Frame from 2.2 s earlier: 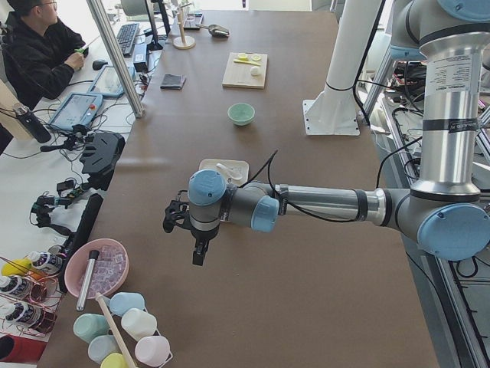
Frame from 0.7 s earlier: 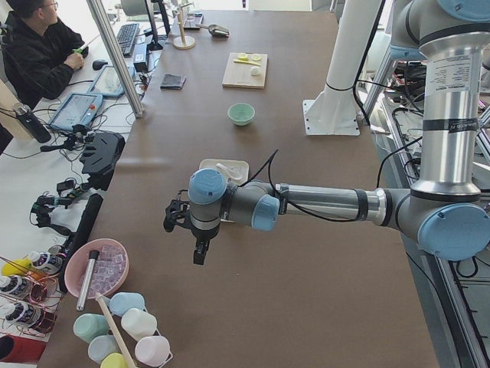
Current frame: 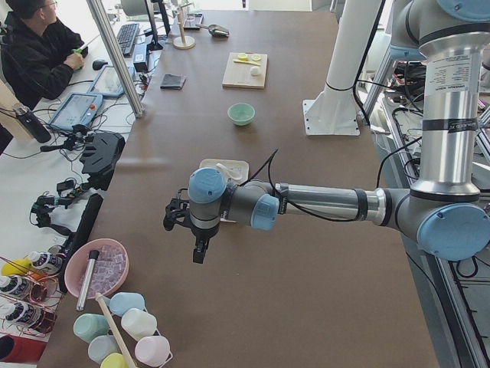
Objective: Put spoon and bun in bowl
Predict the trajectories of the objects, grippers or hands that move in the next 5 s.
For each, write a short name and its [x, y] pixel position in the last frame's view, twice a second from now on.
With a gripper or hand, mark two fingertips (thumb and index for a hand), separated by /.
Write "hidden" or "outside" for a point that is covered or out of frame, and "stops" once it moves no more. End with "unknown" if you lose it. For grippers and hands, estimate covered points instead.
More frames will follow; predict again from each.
human hand: [79, 52]/[83, 57] [79, 52]/[83, 57] [80, 52]/[83, 57] [80, 53]/[83, 57] [81, 54]/[86, 60] [82, 56]/[89, 63] [83, 57]/[90, 64] [84, 57]/[90, 64] [82, 56]/[88, 62] [80, 55]/[85, 60] [78, 54]/[82, 59]
robot's left gripper: [201, 258]/[208, 232] [199, 257]/[207, 231] [199, 256]/[206, 230] [196, 225]/[208, 203] [198, 185]/[212, 168] [209, 169]/[222, 155] [213, 169]/[225, 155] [220, 173]/[231, 160] [222, 174]/[231, 164] stops
robot's right gripper: [245, 10]/[245, 4] [244, 9]/[244, 4] [244, 9]/[244, 4] [242, 9]/[242, 4] [240, 10]/[239, 5] [238, 13]/[236, 9] [237, 16]/[234, 13] [237, 20]/[233, 17] [236, 24]/[232, 21] stops

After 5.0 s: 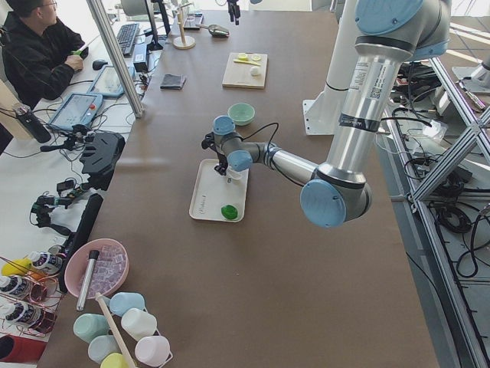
white spoon: [230, 171] [230, 168] [230, 165] [224, 146] [217, 128] [213, 114] [216, 112] [223, 112] [229, 111] [233, 112] [233, 114]
robot's left gripper: [224, 174]/[231, 166] [226, 173]/[230, 169] [226, 167]/[228, 165] [218, 148]/[220, 146] [213, 127]/[214, 124] [213, 115]/[214, 112] [215, 114]/[216, 112] [219, 112]/[220, 109] [230, 109]/[231, 107] [234, 112]/[234, 109] [227, 115]/[231, 100]
robot's right gripper: [237, 27]/[233, 24] [237, 28]/[232, 25] [236, 30]/[231, 27] [232, 42]/[231, 38] [242, 60]/[242, 54] [252, 72]/[251, 65] [255, 74]/[255, 69] [256, 72]/[255, 70] [253, 67]/[253, 66] [252, 66]/[251, 65] [248, 68]/[248, 67]

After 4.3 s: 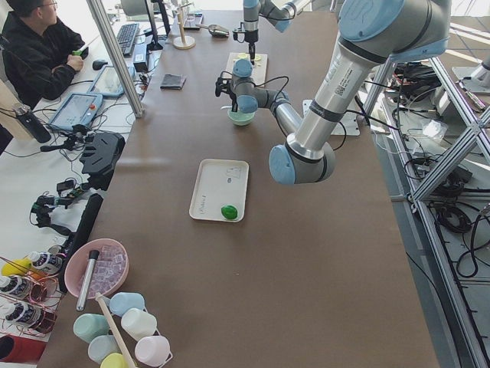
white bun: [253, 64] [250, 67] [247, 71] [244, 81] [241, 91] [238, 101] [238, 108] [241, 110] stops
robot's left gripper: [234, 111]/[234, 108] [232, 113]/[234, 103] [211, 126]/[218, 111] [196, 154]/[205, 139] [186, 180]/[196, 164] [187, 196]/[196, 180] [183, 201]/[193, 184] [183, 202]/[194, 185] [185, 206]/[197, 189] [188, 214]/[199, 194] [191, 240]/[200, 216]
robot's right gripper: [252, 66]/[252, 65] [250, 67]/[250, 66] [248, 71]/[248, 71] [243, 83]/[243, 82] [240, 93]/[240, 92] [237, 103]/[237, 102] [237, 109]/[237, 105] [240, 94]/[240, 86] [237, 68]/[235, 59] [229, 41]/[230, 33] [236, 21]/[236, 14]

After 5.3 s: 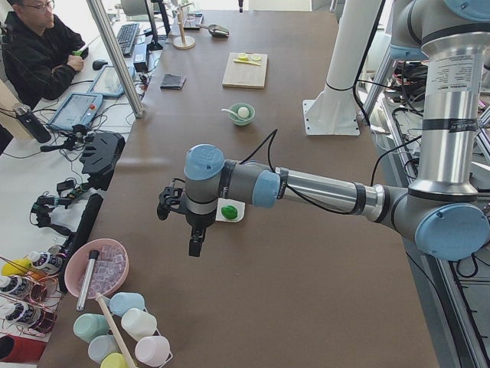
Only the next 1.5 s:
robot's left gripper: [196, 254]/[203, 228] [202, 257]/[207, 230] [213, 269]/[216, 241] [216, 267]/[218, 239]

